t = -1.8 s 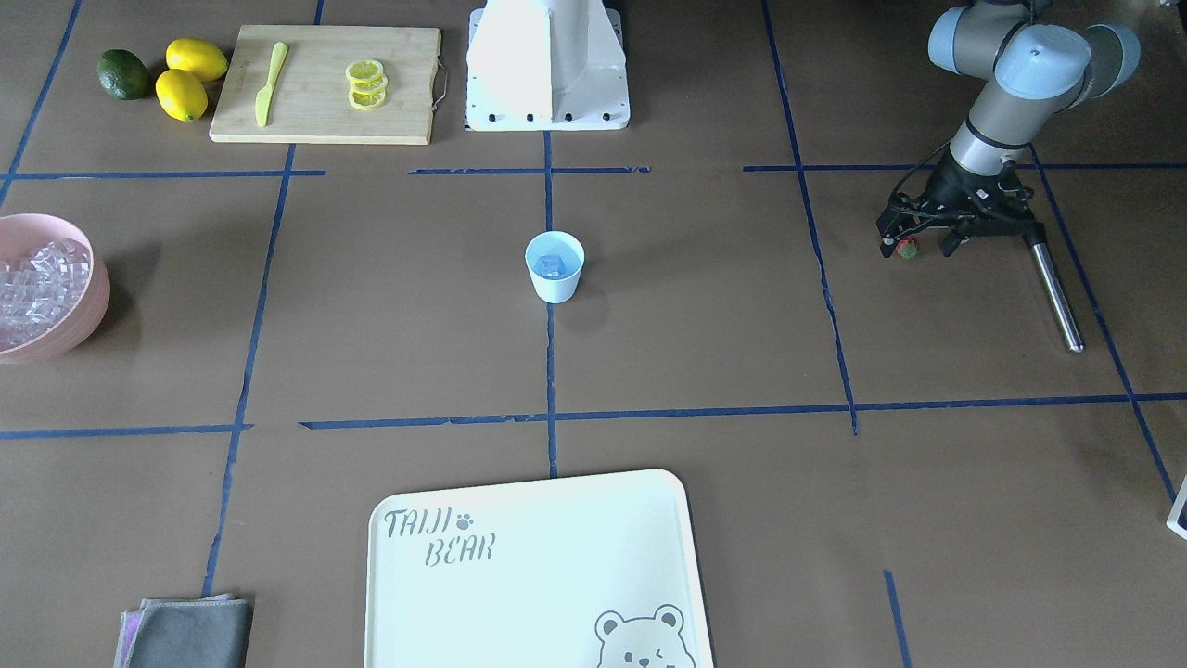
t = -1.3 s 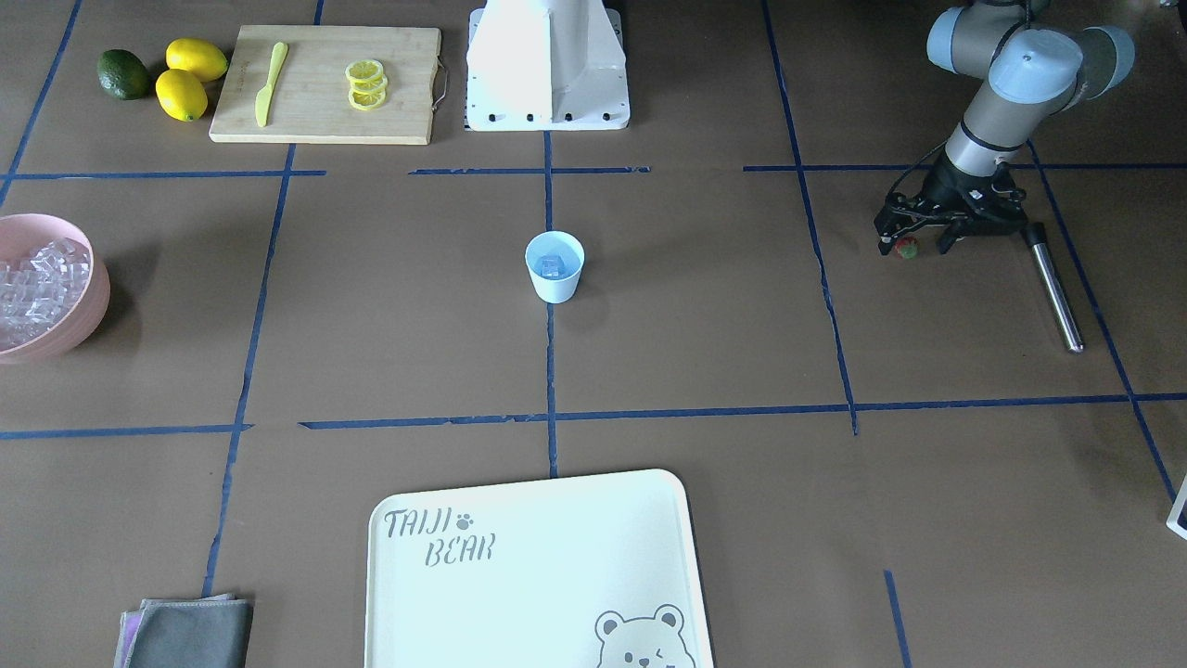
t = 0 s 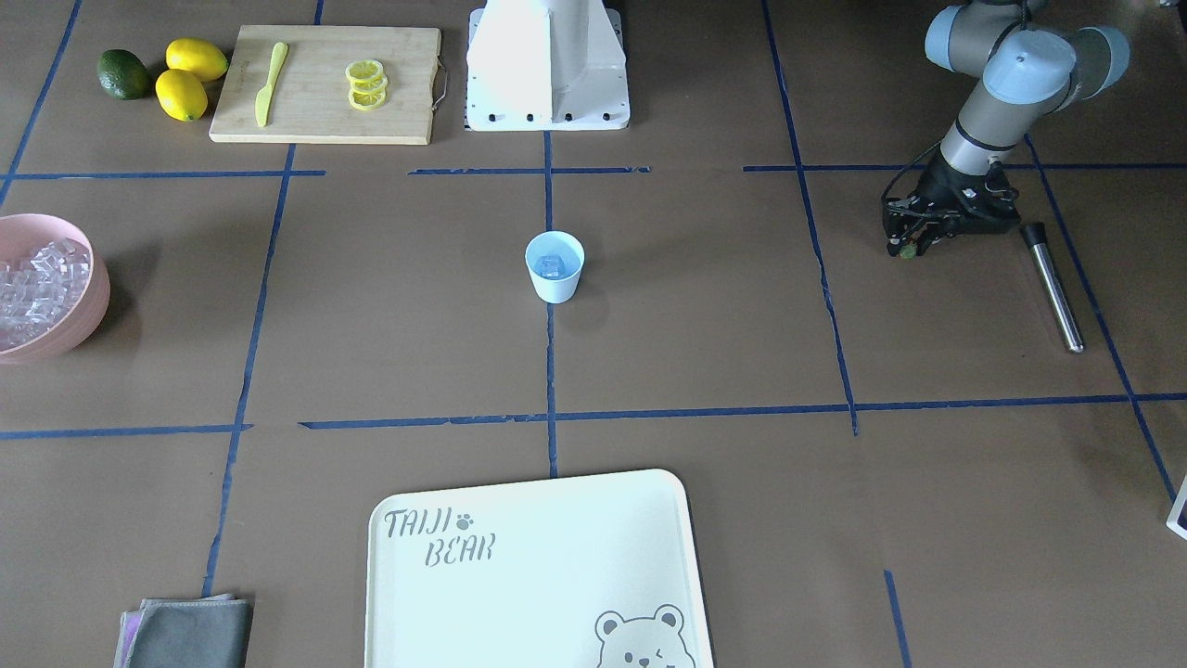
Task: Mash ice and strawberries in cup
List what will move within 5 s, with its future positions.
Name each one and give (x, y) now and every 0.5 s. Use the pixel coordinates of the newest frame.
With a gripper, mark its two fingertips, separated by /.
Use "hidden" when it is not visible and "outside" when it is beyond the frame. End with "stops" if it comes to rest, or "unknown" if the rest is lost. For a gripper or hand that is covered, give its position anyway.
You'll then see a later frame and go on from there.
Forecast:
strawberry: (907, 249) (861, 230) (812, 213) (703, 245) (622, 261) (587, 250) (557, 243) (558, 251) (559, 260) stops
robot's left gripper: (910, 255)/(891, 256) (900, 233)/(881, 232) (833, 218)/(810, 219) (720, 246)/(696, 250) (615, 276)/(591, 281) (573, 255)/(549, 259) (566, 247)/(543, 250) (578, 248)/(536, 255) (602, 250)/(535, 259) (713, 275)/(645, 280) (904, 288)/(835, 284)

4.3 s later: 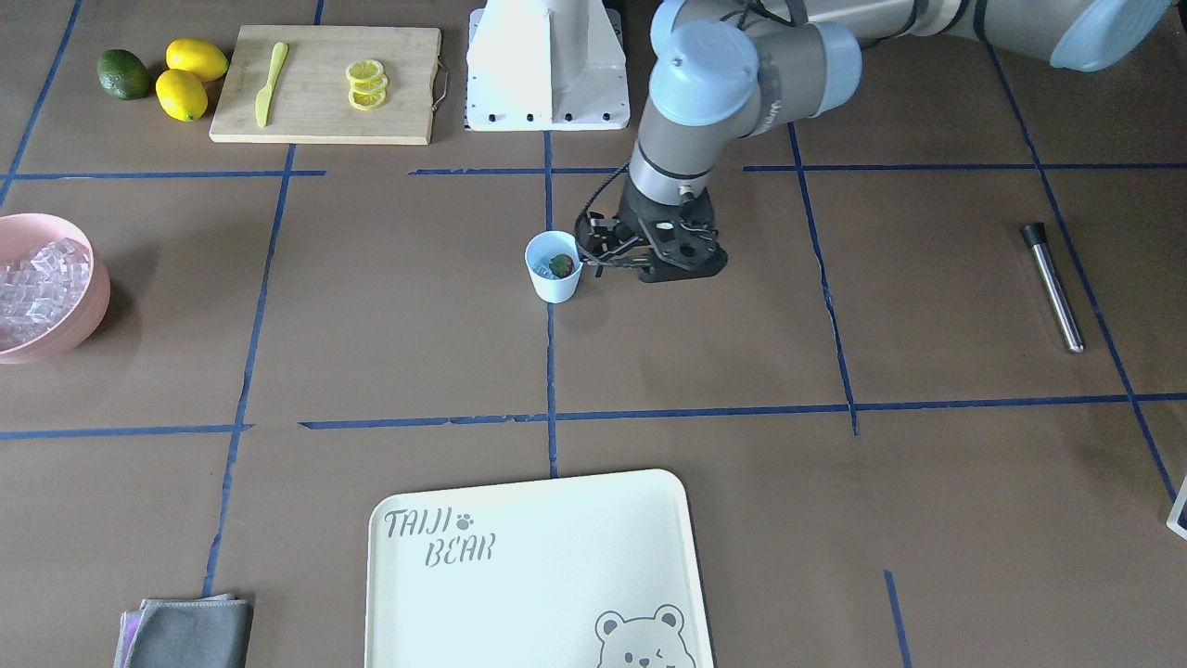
steel muddler with black tip: (1053, 286) (1053, 286) (1053, 286) (1053, 286) (1053, 286) (1053, 286) (1053, 286) (1053, 285) (1043, 275) (1032, 265) (964, 245)
robot's left gripper: (657, 268)/(589, 275) (823, 284)/(755, 284) (1042, 290)/(970, 282) (1109, 306)/(1042, 300) (1113, 317)/(1055, 317) (1108, 316)/(1053, 320) (1091, 315)/(1036, 317) (1083, 315)/(1031, 317) (1062, 317)/(1041, 318) (1049, 308)/(1031, 308) (993, 277)/(969, 273)

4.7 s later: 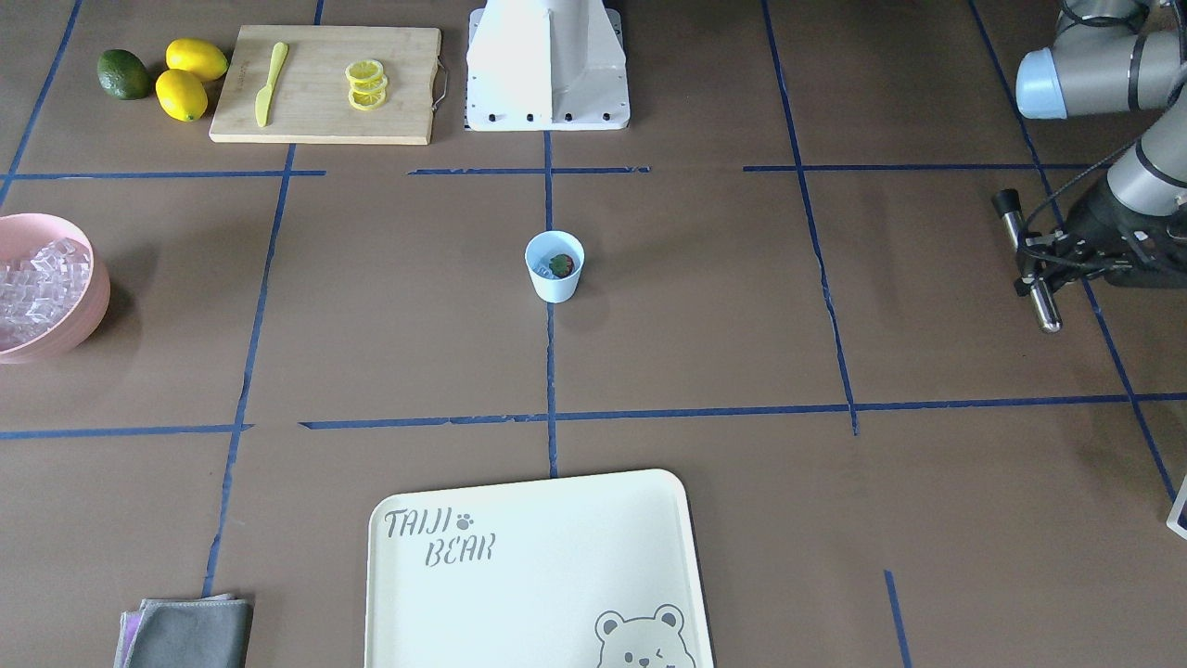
steel muddler with black tip: (1027, 260) (909, 232) (790, 203) (709, 188) (664, 186) (619, 184) (596, 195) (581, 210) (567, 225) stops
robot's left gripper: (1040, 291)/(1019, 290) (927, 261)/(901, 252) (790, 228)/(763, 217) (710, 179)/(683, 164) (661, 207)/(637, 191) (634, 201)/(609, 187) (607, 178)/(583, 165) (584, 203)/(560, 189) (579, 232)/(556, 218) (580, 244)/(558, 230) (576, 244)/(554, 231)

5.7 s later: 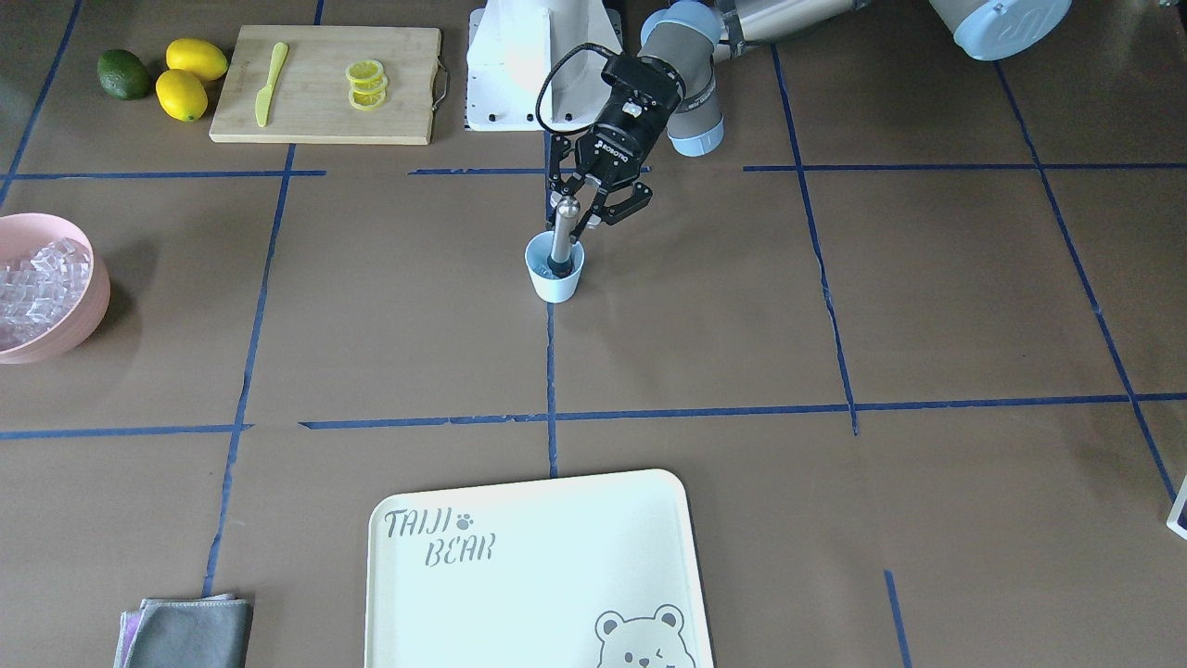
steel muddler with black tip: (564, 238) (566, 243) (557, 227) (615, 248) (693, 282) (771, 315) (883, 296) (972, 281) (1012, 277) (1052, 273) (1060, 275)
robot's left gripper: (570, 245)/(549, 232) (572, 250)/(550, 238) (565, 241)/(543, 228) (577, 217)/(553, 200) (667, 267)/(644, 247) (792, 347)/(772, 332) (903, 340)/(888, 330) (1000, 317)/(987, 314) (1032, 313)/(1019, 312) (1066, 306)/(1049, 305) (1074, 308)/(1057, 308)

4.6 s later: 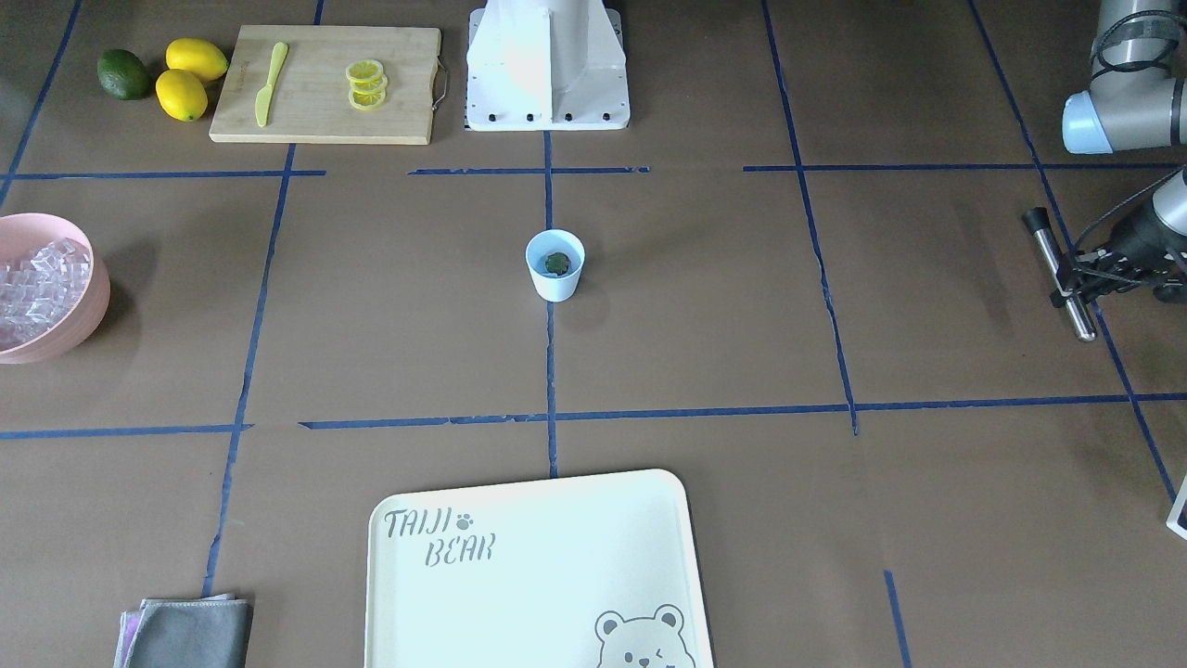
robot's left gripper: (1071, 306)/(1054, 305) (1074, 308)/(1056, 308) (1066, 307)/(1043, 308) (1084, 303)/(1027, 303) (1123, 286)/(1063, 278) outside outside outside stops

